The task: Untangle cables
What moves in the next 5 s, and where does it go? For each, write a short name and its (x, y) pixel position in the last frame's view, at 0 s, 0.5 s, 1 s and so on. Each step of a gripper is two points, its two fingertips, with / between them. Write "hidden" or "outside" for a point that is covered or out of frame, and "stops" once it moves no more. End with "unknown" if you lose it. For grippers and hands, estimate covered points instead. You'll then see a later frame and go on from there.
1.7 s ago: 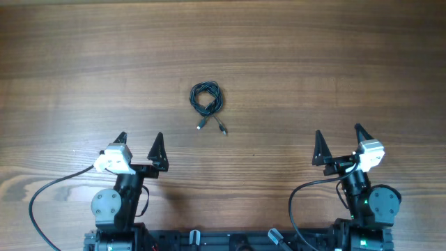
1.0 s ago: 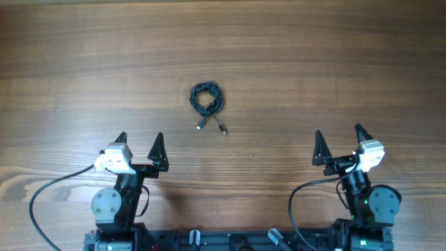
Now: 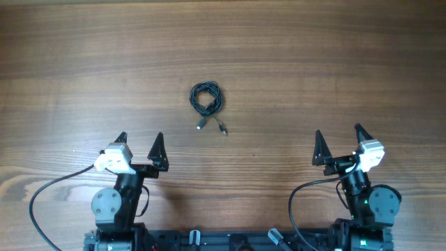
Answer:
robot's left gripper: (126, 133)/(160, 134) (126, 133)/(160, 134) (126, 133)/(160, 134) (126, 133)/(160, 134) (126, 131)/(159, 132) (123, 129)/(157, 129) (116, 102)/(150, 96) (154, 74)/(188, 71) (179, 67)/(213, 68) (190, 80)/(215, 81) (192, 85)/(205, 86)

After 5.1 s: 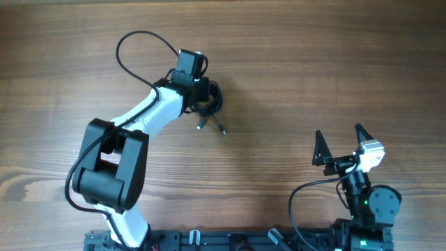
black coiled cable bundle: (208, 103) (207, 103) (205, 101) (206, 109) (208, 122) (208, 128) (207, 128) (204, 130) (202, 130) (204, 125) (206, 120)
robot's left gripper: (192, 87)/(204, 87) (183, 90)/(194, 89) (191, 95)/(194, 95) (187, 104)/(187, 104) (189, 126)/(199, 116) (186, 132)/(197, 126) (183, 134)/(192, 129) (188, 131)/(189, 130) (181, 124)/(181, 124) (177, 117)/(177, 117) (180, 113)/(180, 113)
robot's right gripper: (318, 131)/(355, 125) (318, 131)/(355, 125) (318, 131)/(355, 125) (318, 131)/(355, 125) (318, 131)/(355, 125) (318, 131)/(355, 125) (318, 131)/(355, 125) (318, 131)/(355, 125) (318, 131)/(355, 125) (311, 135)/(332, 128) (306, 131)/(330, 127)

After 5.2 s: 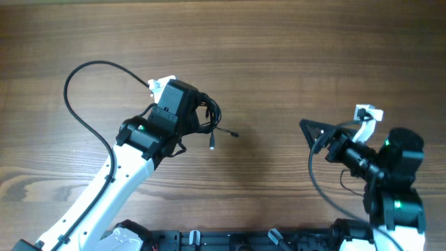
black coiled cable bundle: (207, 118) (212, 118) (210, 120) (210, 120) (232, 121) (231, 122) (225, 119) (223, 119) (219, 119) (215, 119) (221, 122)
robot's left gripper: (182, 114)/(182, 114) (190, 120)/(191, 120) (190, 125)/(190, 124) (188, 124)/(188, 124) (212, 125)/(212, 125) (223, 127)/(223, 127) (228, 119)/(228, 119) (226, 109)/(227, 109) (201, 108)/(201, 108) (202, 117)/(202, 117) (183, 113)/(183, 113)
robot's right gripper: (302, 122)/(322, 126) (243, 139)/(261, 123) (228, 140)/(234, 134) (222, 137)/(222, 137) (229, 122)/(230, 122) (240, 111)/(240, 111) (238, 118)/(239, 118) (233, 122)/(258, 115) (232, 141)/(246, 134) (214, 133)/(225, 124) (220, 148)/(222, 147)

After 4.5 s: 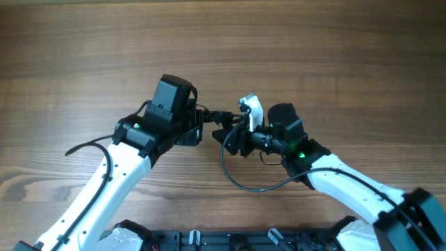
black coiled cable bundle: (215, 119) (221, 122) (226, 126) (231, 130) (230, 120) (229, 111) (215, 106) (225, 114) (220, 116) (223, 119) (211, 115)
robot's left gripper: (202, 117)/(202, 117) (183, 113)/(183, 113) (187, 99)/(187, 99) (221, 120)/(221, 120) (206, 113)/(228, 120) (220, 118)/(223, 117) (196, 111)/(197, 110) (216, 118)/(216, 119) (208, 121)/(209, 121) (212, 122)/(213, 123) (198, 120)/(199, 120)
robot's right gripper: (214, 133)/(225, 124) (220, 148)/(222, 147) (240, 127)/(250, 126) (238, 129)/(243, 123) (238, 120)/(238, 121) (237, 116)/(237, 117) (234, 120)/(240, 117) (232, 114)/(235, 112) (239, 110)/(245, 105) (232, 115)/(235, 112) (245, 116)/(245, 116)

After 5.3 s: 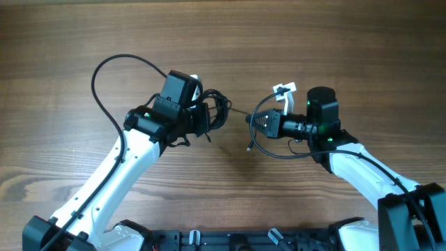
black coiled cable bundle: (214, 112) (233, 118) (243, 121) (238, 114) (236, 106) (235, 107) (242, 106) (253, 114) stops
robot's left gripper: (203, 117)/(204, 117) (231, 120)/(232, 121) (245, 130)/(246, 130) (235, 120)/(235, 120) (232, 109)/(233, 109) (232, 112)/(233, 112) (240, 112)/(241, 112) (246, 120)/(247, 120) (257, 122)/(258, 123) (252, 117)/(253, 117) (241, 105)/(241, 105)
robot's right gripper: (247, 118)/(247, 118) (232, 122)/(232, 121) (234, 112)/(237, 112) (261, 103)/(266, 104) (252, 123)/(259, 112) (256, 117)/(256, 117) (253, 121)/(253, 121) (252, 121)/(252, 121) (254, 110)/(254, 110) (256, 108)/(261, 108) (262, 103)/(269, 113)

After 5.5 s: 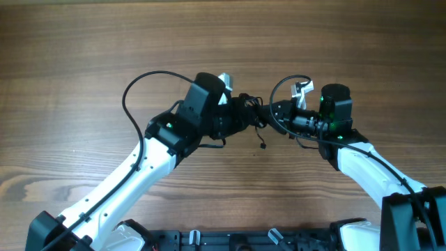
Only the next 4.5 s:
black coiled cable bundle: (253, 114) (256, 117) (259, 121) (256, 119) (252, 96) (252, 97) (261, 102) (268, 105) (246, 100) (263, 125)
robot's left gripper: (254, 116)/(254, 116) (217, 113)/(244, 108) (235, 123)/(259, 128) (246, 117)/(246, 117) (243, 96)/(244, 96) (243, 97)/(243, 97) (253, 104)/(254, 104) (266, 110)/(267, 110) (239, 103)/(239, 103) (253, 125)/(253, 126)
robot's right gripper: (258, 111)/(258, 112) (271, 108)/(272, 108) (270, 110)/(270, 110) (263, 115)/(275, 111) (250, 125)/(262, 117) (258, 116)/(258, 116) (266, 109)/(266, 109) (262, 104)/(265, 105) (285, 105)/(288, 101) (275, 105)/(278, 94)

